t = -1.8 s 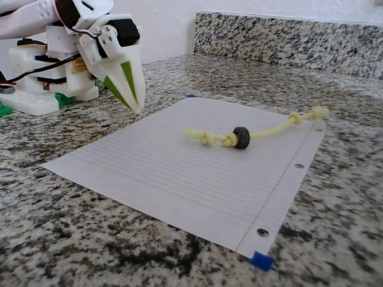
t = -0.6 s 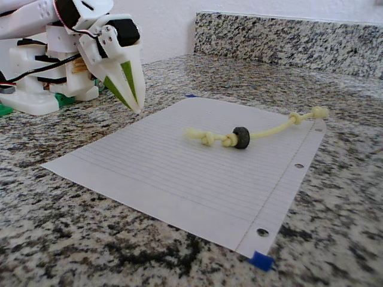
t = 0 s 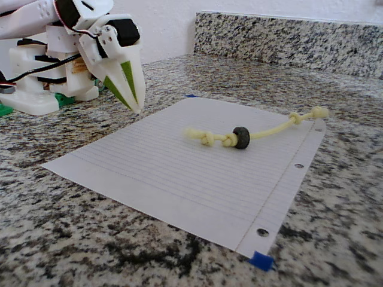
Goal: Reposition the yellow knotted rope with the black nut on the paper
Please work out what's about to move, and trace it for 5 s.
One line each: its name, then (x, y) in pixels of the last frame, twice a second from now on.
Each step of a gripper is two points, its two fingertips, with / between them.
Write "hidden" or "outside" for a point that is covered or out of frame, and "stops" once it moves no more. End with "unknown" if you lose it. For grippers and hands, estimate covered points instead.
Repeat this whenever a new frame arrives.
white gripper with green markings: (136, 113)/(140, 112) (140, 112)/(143, 110) (148, 109)/(153, 107) (164, 104)/(172, 101) (180, 99)/(191, 96) (189, 112)/(202, 108) (197, 129)/(210, 125) (203, 139)/(217, 136) (206, 140)/(221, 136) (204, 140)/(219, 135) (201, 140)/(216, 134)

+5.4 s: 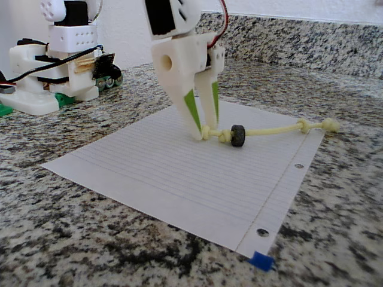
yellow knotted rope with black nut: (259, 132) (263, 130) (245, 111) (212, 81) (9, 149) (45, 128) (80, 107) (78, 103) (64, 110) (102, 119) (140, 129)
white gripper with green markings: (199, 140)/(214, 134) (206, 132)/(219, 125) (180, 95)/(194, 83) (133, 39)/(150, 18) (36, 36)/(47, 27) outside outside outside (81, 8)/(96, 5) (119, 33)/(134, 28) (158, 59)/(171, 52)

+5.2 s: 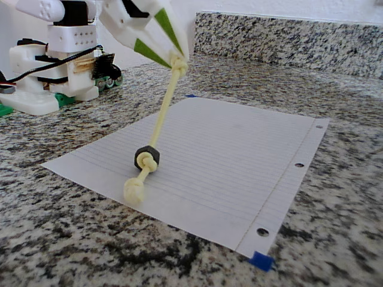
yellow knotted rope with black nut: (156, 133) (167, 133) (178, 133) (183, 128) (187, 125) (189, 123) (191, 125) (192, 133) stops
white gripper with green markings: (173, 69)/(186, 62) (187, 70)/(198, 64) (201, 72)/(210, 66) (205, 78)/(214, 74) (211, 74)/(221, 66) (217, 67)/(230, 55) (217, 66)/(232, 52) (210, 77)/(225, 61) (188, 92)/(215, 81) (163, 109)/(204, 104) (158, 134)/(197, 129)

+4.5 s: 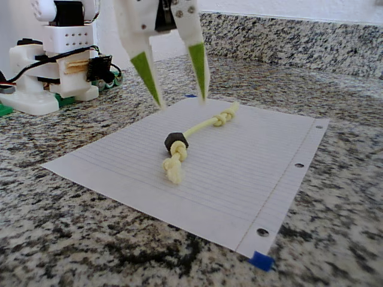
yellow knotted rope with black nut: (193, 135) (193, 135) (193, 135) (192, 135) (192, 135) (191, 136) (181, 122) (163, 107) (120, 99) (76, 90) (40, 114)
white gripper with green markings: (163, 109)/(204, 104) (158, 134)/(197, 129) (153, 159)/(190, 155) (153, 170)/(186, 166) (156, 172)/(184, 168) (159, 173)/(182, 170) (142, 118)/(167, 114) (125, 63)/(153, 58) outside outside outside

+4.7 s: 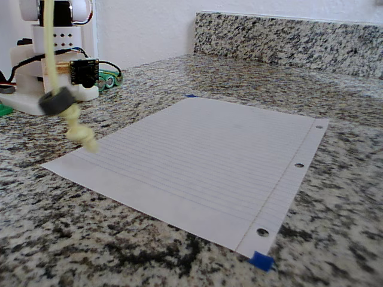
yellow knotted rope with black nut: (59, 87) (28, 132) (16, 161) (80, 122) (118, 109) (138, 113) (144, 120) (146, 127) (149, 135) stops
white gripper with green markings: outside outside outside (133, 1)/(147, 0) (148, 16)/(162, 10) (174, 39)/(186, 28) (172, 52)/(181, 41) (162, 62)/(169, 53) (152, 72)/(158, 66) (123, 95)/(128, 92) (108, 117)/(113, 116)

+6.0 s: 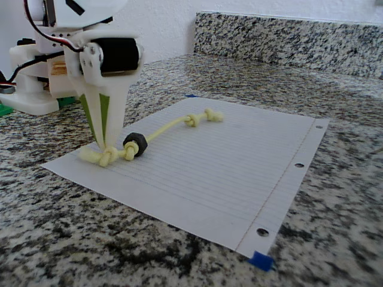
white gripper with green markings: (104, 154)/(110, 154) (114, 120)/(120, 119) (125, 86)/(130, 85) (133, 63)/(138, 62) (130, 88)/(134, 87) (127, 113)/(131, 112) (129, 114)/(133, 113) stops

